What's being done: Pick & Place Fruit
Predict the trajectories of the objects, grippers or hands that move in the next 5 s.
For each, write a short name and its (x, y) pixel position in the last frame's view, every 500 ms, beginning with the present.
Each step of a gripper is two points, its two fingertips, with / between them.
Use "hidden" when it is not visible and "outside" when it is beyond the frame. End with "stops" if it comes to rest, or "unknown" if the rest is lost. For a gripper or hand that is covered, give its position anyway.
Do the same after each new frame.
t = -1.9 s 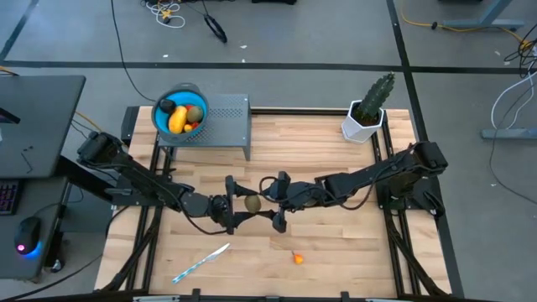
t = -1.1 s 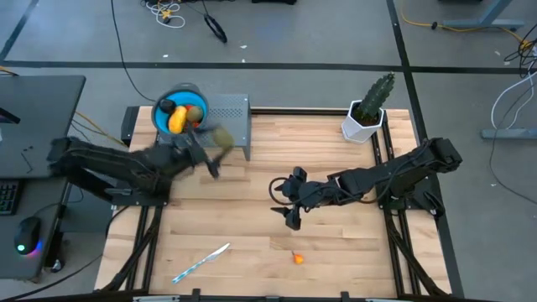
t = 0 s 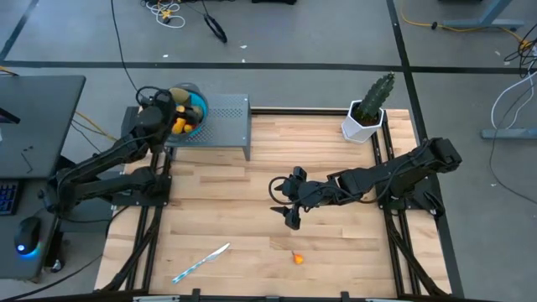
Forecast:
brown kiwi: (179, 96) (179, 97) (179, 97) (187, 113) (191, 121) stops
robot's left gripper: (171, 89)/(191, 95) (172, 90)/(192, 98) (171, 90)/(191, 97) (168, 89)/(191, 98) (169, 89)/(192, 98) (203, 99)/(216, 116) (217, 114)/(222, 133) (231, 139)/(231, 159) (236, 160)/(235, 181) (235, 164)/(235, 187) (233, 155)/(236, 178)
robot's right gripper: (271, 208)/(275, 189) (271, 208)/(275, 189) (271, 208)/(275, 189) (271, 208)/(275, 189) (271, 208)/(275, 189) (280, 242)/(276, 221) (285, 257)/(283, 237) (289, 276)/(290, 256) (295, 268)/(299, 250) (295, 264)/(300, 246) (296, 263)/(301, 245)

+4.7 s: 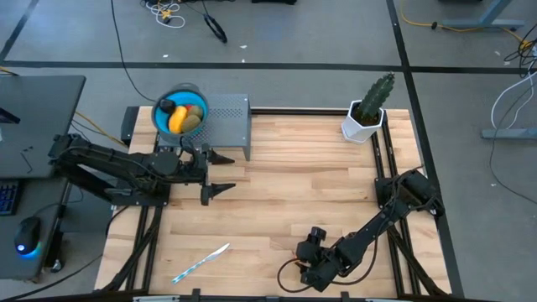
small orange pear: hidden hidden hidden hidden (290, 252) (279, 231) (271, 191) (267, 173) (264, 167) stops
robot's left gripper: (235, 162)/(236, 184) (233, 154)/(236, 177) (233, 153)/(236, 177) (233, 153)/(236, 177) (233, 154)/(236, 179) (230, 159)/(233, 186) (239, 165)/(241, 186) (259, 165)/(261, 177) (268, 161)/(268, 174) stops
robot's right gripper: (295, 263)/(300, 245) (297, 262)/(300, 245) (296, 263)/(299, 250) (297, 262)/(299, 254) (290, 258)/(292, 250) (276, 239)/(279, 231) (268, 201)/(270, 193) (265, 174)/(266, 167) (261, 175)/(261, 167) stops

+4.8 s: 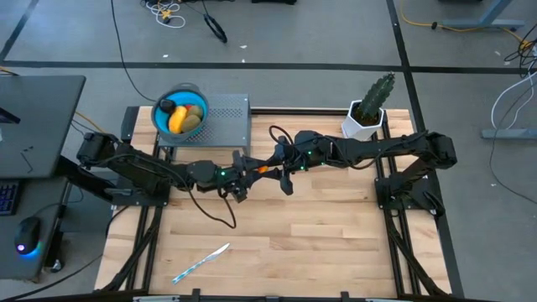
small orange pear: (263, 169) (263, 169) (263, 169) (261, 167) (258, 162) (221, 136) (183, 110) (176, 100) (182, 106) (182, 111) (182, 112)
robot's left gripper: (268, 163)/(268, 172) (268, 167)/(268, 173) (268, 168)/(268, 172) (265, 161)/(266, 166) (263, 158)/(265, 164) (237, 133)/(241, 139) (180, 102)/(188, 107) (174, 93)/(182, 96) (177, 93)/(187, 96) (185, 94)/(197, 101) (223, 136)/(223, 149)
robot's right gripper: (260, 175)/(260, 167) (260, 175)/(260, 167) (260, 175)/(260, 167) (261, 176)/(262, 161) (266, 167)/(268, 152) (271, 165)/(273, 149) stops

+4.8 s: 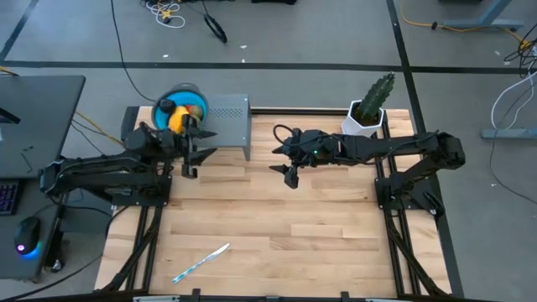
robot's left gripper: (216, 133)/(217, 147) (228, 136)/(228, 147) (221, 144)/(221, 149) (221, 146)/(221, 149) (221, 145)/(221, 148) (227, 147)/(227, 150) (236, 154)/(236, 157) (210, 155)/(210, 158) (193, 149)/(193, 152) (188, 147)/(188, 150) (205, 161)/(205, 164)
robot's right gripper: (270, 167)/(273, 152) (275, 161)/(279, 146) (288, 161)/(290, 150) (308, 158)/(312, 147) (330, 162)/(332, 151) (329, 173)/(330, 164) (328, 179)/(329, 172) (330, 177)/(329, 172) (330, 170)/(330, 170) (331, 168)/(331, 167) (329, 175)/(329, 174)

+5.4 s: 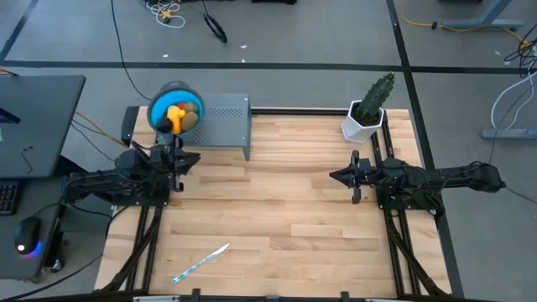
knife with blue patterned handle: (201, 263) (201, 263) (201, 263) (201, 263) (201, 263) (201, 263) (201, 263) (203, 263) (204, 263) (210, 241) (217, 213)
robot's left gripper: (201, 155)/(201, 158) (200, 165)/(199, 167) (199, 166)/(199, 167) (205, 171)/(205, 174) (223, 202)/(223, 206) (195, 246)/(200, 256) (195, 265)/(202, 275) (190, 263)/(197, 272) (191, 263)/(195, 268) (196, 260)/(197, 261) (211, 242)/(212, 243)

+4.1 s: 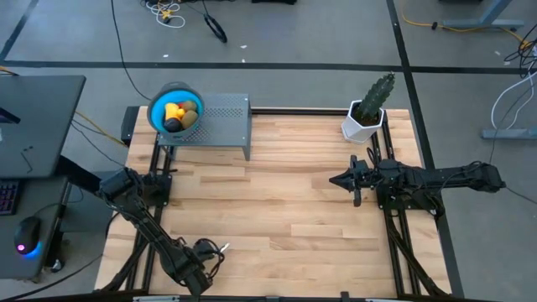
knife with blue patterned handle: (204, 263) (211, 235) (219, 207) (227, 180) (227, 142) (224, 122) (228, 119) (227, 115) (225, 115) stops
robot's left gripper: (192, 263)/(194, 267) (200, 257)/(200, 259) (213, 234)/(214, 236) (223, 189)/(225, 190) (225, 151)/(227, 152) (223, 131)/(225, 131) (224, 127)/(226, 127) (225, 122)/(226, 122) (228, 123)/(230, 123) (221, 120)/(223, 120) (220, 122)/(222, 122)

